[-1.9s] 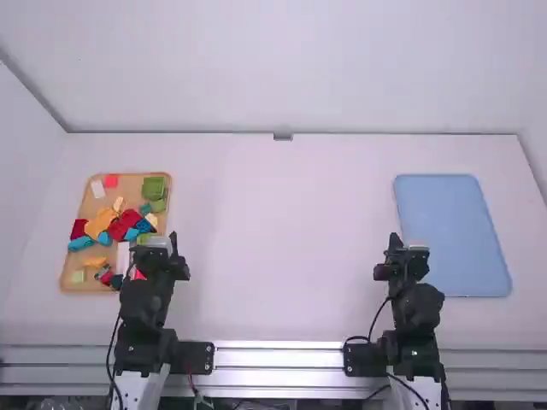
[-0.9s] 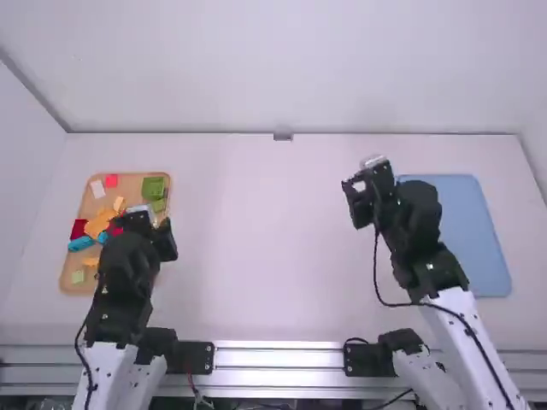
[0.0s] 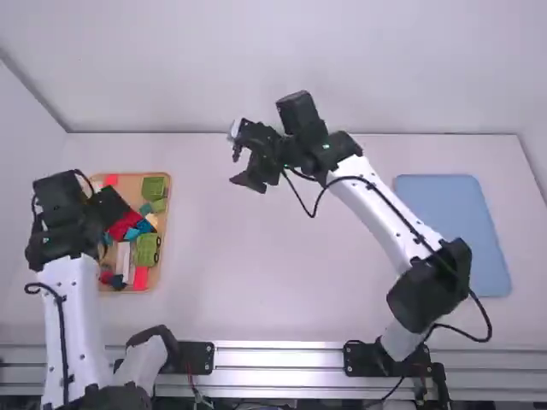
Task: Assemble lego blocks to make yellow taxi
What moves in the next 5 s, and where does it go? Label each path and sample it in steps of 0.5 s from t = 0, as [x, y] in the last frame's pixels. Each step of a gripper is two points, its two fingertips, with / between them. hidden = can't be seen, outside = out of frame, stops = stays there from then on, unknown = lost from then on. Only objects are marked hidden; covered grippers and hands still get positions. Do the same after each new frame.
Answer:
yellow lego car base with wheels: hidden [101, 222] [101, 222] [101, 222] [101, 222] [102, 222] [103, 222] [102, 221] [105, 213] [112, 194] [208, 170]
robot's left gripper: [78, 224]/[111, 200] [51, 246]/[78, 213] [48, 228]/[79, 203] [68, 215]/[95, 214] [77, 213]/[98, 221] [87, 220]/[105, 230] [91, 228]/[106, 236] [89, 232]/[104, 239] [83, 222]/[98, 226] [102, 204]/[116, 211] [195, 170]/[204, 183]
robot's right gripper: [230, 180]/[238, 145] [215, 178]/[221, 142] [211, 179]/[217, 142] [211, 179]/[218, 142] [211, 174]/[221, 138] [211, 173]/[221, 138] [211, 173]/[221, 138] [211, 173]/[222, 138] [209, 176]/[218, 141] [216, 191]/[220, 155] [240, 179]/[248, 138]

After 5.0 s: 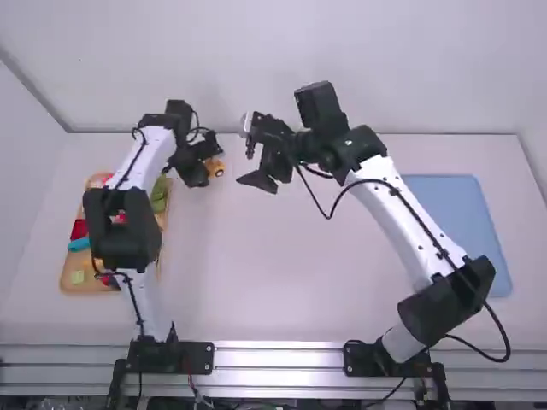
yellow lego car base with wheels: [208, 170] [259, 213] [279, 244] [277, 248] stops
robot's left gripper: [195, 170]/[204, 183] [255, 217]/[259, 233] [266, 236]/[268, 253] [265, 238]/[267, 258] [268, 211]/[273, 245] [169, 177]/[205, 191] [97, 219]/[136, 197] [72, 251]/[99, 216] [111, 214]/[143, 189] [141, 206]/[159, 195] [151, 221]/[161, 213]
robot's right gripper: [240, 179]/[248, 138] [282, 178]/[300, 136] [296, 190]/[319, 149] [296, 188]/[320, 147] [295, 186]/[320, 144] [266, 192]/[281, 152] [228, 190]/[236, 150] [225, 193]/[233, 152] [238, 183]/[248, 145] stops

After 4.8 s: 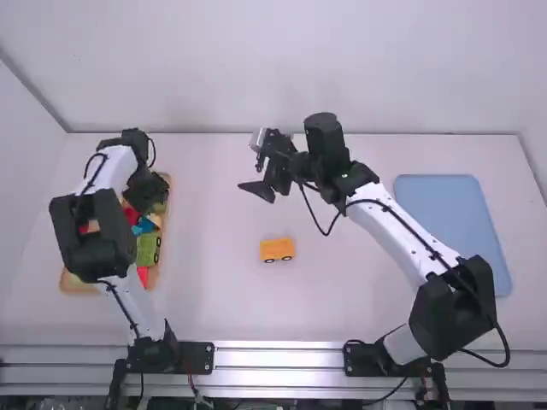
robot's left gripper: [149, 213]/[161, 205] [149, 230]/[158, 221] [152, 226]/[162, 216] [154, 225]/[158, 221] [153, 215]/[158, 211] [148, 228]/[160, 218] [145, 223]/[159, 213] [145, 229]/[160, 219] [150, 221]/[164, 212] [152, 224]/[163, 217] [151, 230]/[163, 223]

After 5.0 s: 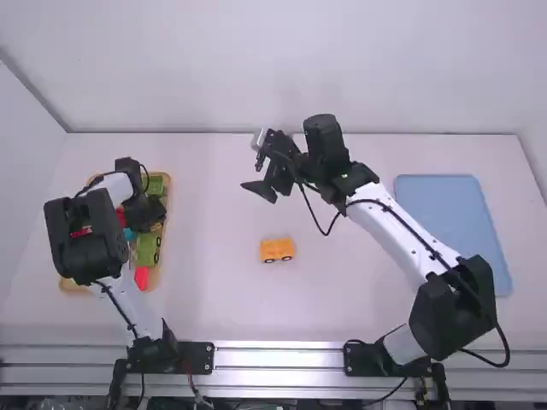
small yellow lego block: [156, 224] [161, 215] [189, 173] [232, 182] [240, 187] [242, 186] [241, 185] [246, 173] hidden hidden hidden
robot's left gripper: [151, 230]/[163, 223] [154, 226]/[162, 222] [175, 173]/[184, 172] [234, 184]/[239, 192] [246, 190]/[249, 200] [246, 189]/[249, 199] [246, 188]/[248, 198] [242, 178]/[252, 210] [225, 183]/[247, 203] [221, 185]/[245, 203] [219, 186]/[244, 203]
robot's right gripper: [242, 184]/[255, 147] [242, 182]/[254, 144] [236, 174]/[250, 139] [254, 186]/[252, 152] [245, 199]/[237, 171] [243, 193]/[238, 176] [237, 192]/[235, 184] [242, 171]/[244, 164] [296, 208]/[302, 201] [310, 244]/[312, 236] [311, 254]/[312, 239]

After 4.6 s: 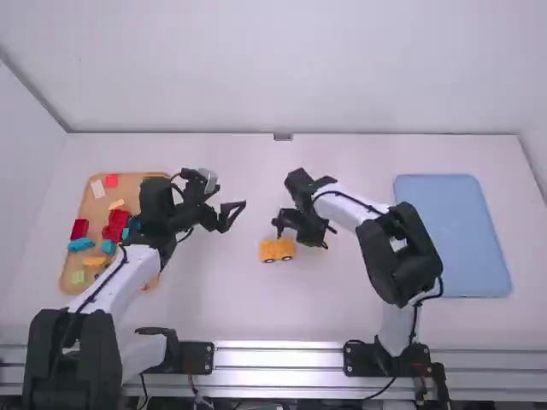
small yellow lego block: hidden hidden hidden [320, 247] [320, 247] [320, 247] [317, 249] [316, 245] [293, 239] [289, 245] [285, 251]
robot's left gripper: [220, 186]/[244, 204] [219, 186]/[243, 203] [226, 192]/[247, 215] [251, 217]/[256, 251] [268, 231]/[272, 263] [273, 234]/[276, 266] [267, 235]/[273, 265] [271, 238]/[277, 270] [271, 239]/[276, 270] [277, 244]/[279, 263] [278, 247]/[279, 266]
robot's right gripper: [309, 242]/[310, 234] [310, 259]/[314, 230] [303, 244]/[304, 211] [313, 234]/[324, 206] [316, 255]/[325, 225] [320, 254]/[324, 235] [316, 256]/[316, 243] [315, 249]/[316, 240] [292, 244]/[291, 234] [285, 251]/[284, 241] [287, 256]/[286, 246]

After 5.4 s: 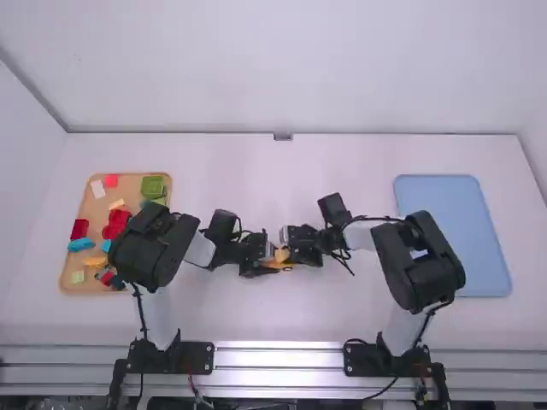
yellow lego car base with wheels: [278, 259] [279, 259] [279, 259] [279, 259] [279, 259] [280, 257] [282, 245] stops
small yellow lego block: [282, 255] [285, 255] [287, 255] [287, 255] [287, 255] [288, 253] [290, 242] stops
robot's left gripper: [278, 251]/[278, 271] [278, 251]/[278, 270] [278, 251]/[278, 270] [278, 251]/[278, 270] [280, 253]/[280, 272] [279, 251]/[279, 270] [281, 232]/[282, 257] [252, 200]/[264, 230] [179, 183]/[215, 193] [85, 232]/[117, 206] [68, 248]/[94, 215]
robot's right gripper: [284, 260]/[283, 250] [287, 260]/[286, 250] [292, 264]/[291, 238] [281, 252]/[281, 252] [285, 257]/[285, 257] [286, 254]/[286, 252] [297, 234]/[307, 199] [295, 227]/[307, 193] [257, 218]/[265, 178] [223, 201]/[229, 165] [211, 200]/[220, 163]

